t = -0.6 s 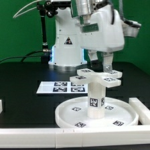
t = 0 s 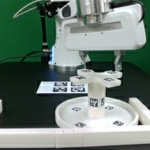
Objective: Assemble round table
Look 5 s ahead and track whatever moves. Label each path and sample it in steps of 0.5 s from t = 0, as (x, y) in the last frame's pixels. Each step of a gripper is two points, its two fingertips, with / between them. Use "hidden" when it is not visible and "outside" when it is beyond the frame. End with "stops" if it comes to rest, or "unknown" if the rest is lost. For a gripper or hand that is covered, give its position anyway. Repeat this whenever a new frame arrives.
gripper: (92, 69)/(114, 70) (87, 71)/(115, 70) (84, 74)/(112, 73) (82, 76)/(110, 74) (82, 78)/(110, 77) (85, 78)/(105, 78) (86, 78)/(104, 78) (89, 78)/(105, 79) (91, 77)/(103, 79) (94, 77)/(101, 80) (97, 77)/(97, 80)

